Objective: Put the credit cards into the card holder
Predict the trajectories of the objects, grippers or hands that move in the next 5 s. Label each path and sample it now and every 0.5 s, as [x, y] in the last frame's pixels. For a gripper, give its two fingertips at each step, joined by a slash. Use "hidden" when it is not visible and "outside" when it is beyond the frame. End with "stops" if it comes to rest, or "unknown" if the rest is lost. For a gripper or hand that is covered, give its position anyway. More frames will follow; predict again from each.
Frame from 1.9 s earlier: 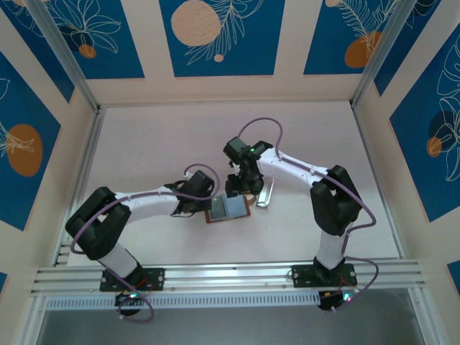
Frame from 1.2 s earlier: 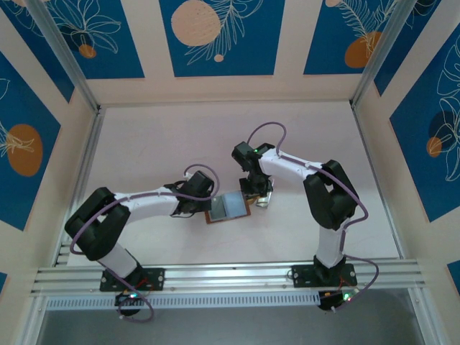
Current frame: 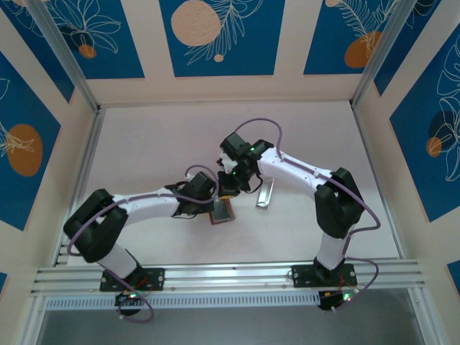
brown leather card holder: [221, 208] [215, 211] [211, 213] [213, 210] [212, 210] [208, 213] [208, 212] [208, 212] [208, 212] [211, 209] [226, 196]
robot's left gripper: [206, 204]/[208, 204] [189, 211]/[191, 210] [179, 214]/[181, 213] [183, 207]/[185, 206] [194, 193]/[196, 193] [203, 200]/[205, 200] [198, 206]/[199, 206] [199, 206]/[200, 206] [200, 206]/[200, 206] [200, 205]/[200, 205] [190, 206]/[197, 204]
robot's right gripper: [220, 197]/[220, 197] [211, 200]/[212, 200] [190, 216]/[195, 216] [194, 202]/[205, 201] [219, 213]/[220, 212] [212, 218]/[212, 218] [213, 217]/[213, 217] [213, 207]/[221, 207] [212, 208]/[222, 209] [210, 213]/[212, 214] [231, 199]/[232, 199]

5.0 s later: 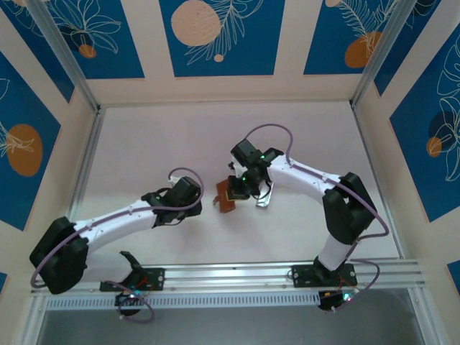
brown leather card holder: [226, 196] [251, 201] [249, 203] [230, 213] stops
robot's left gripper: [190, 206]/[197, 204] [182, 211]/[190, 209] [179, 211]/[188, 209] [165, 212]/[174, 210] [200, 202]/[205, 202] [226, 198]/[230, 198] [229, 200]/[232, 200] stops
robot's right gripper: [230, 199]/[231, 199] [254, 203]/[254, 203] [248, 204]/[249, 203] [218, 221]/[227, 216] [243, 203]/[250, 203] [246, 198]/[253, 198] [246, 202]/[252, 203] [244, 203]/[248, 204] stops

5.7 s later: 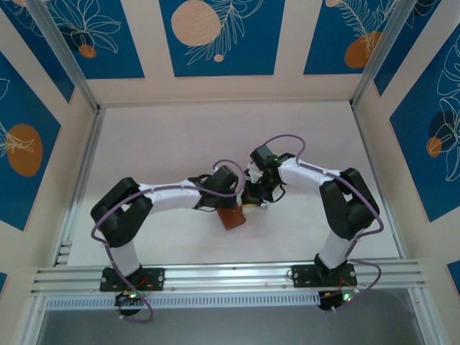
robot's left gripper: [230, 201]/[233, 201] [229, 201]/[232, 201] [220, 213]/[224, 213] stops
robot's right gripper: [243, 205]/[244, 205] [239, 209]/[239, 209] [237, 208]/[237, 208] [234, 211]/[236, 211] [232, 212]/[234, 212] [233, 213]/[233, 213] [235, 215]/[235, 215] [235, 216]/[235, 216] stops

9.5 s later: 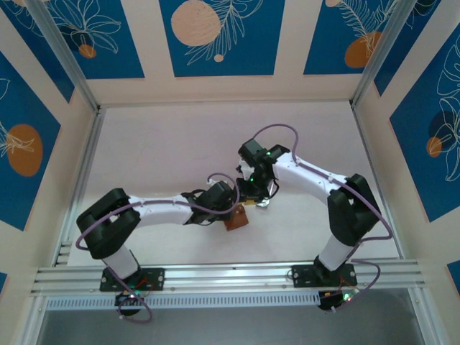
robot's right gripper: [237, 204]/[245, 204] [242, 213]/[247, 212] [240, 209]/[246, 208] [240, 207]/[244, 207] [241, 207]/[243, 207] [241, 208]/[241, 208] [240, 210]/[240, 210] [239, 212]/[239, 212] stops

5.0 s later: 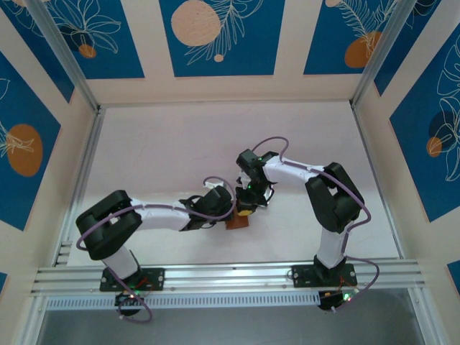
robot's left gripper: [229, 210]/[231, 210] [229, 210]/[231, 210] [229, 210]/[231, 210] [229, 210]/[231, 210] [230, 210]/[231, 210] [230, 210]/[231, 210] [226, 209]/[230, 208] [167, 176]/[194, 173] [123, 174]/[150, 170] [123, 167]/[149, 164] [133, 163]/[158, 163]
robot's right gripper: [240, 214]/[240, 214] [240, 215]/[240, 215] [239, 215]/[239, 215] [240, 214]/[240, 214] [239, 215]/[240, 215] [239, 215]/[239, 215] [237, 212]/[243, 213] [248, 166]/[273, 168] [302, 167]/[329, 172] [301, 163]/[326, 167] [295, 158]/[319, 160]

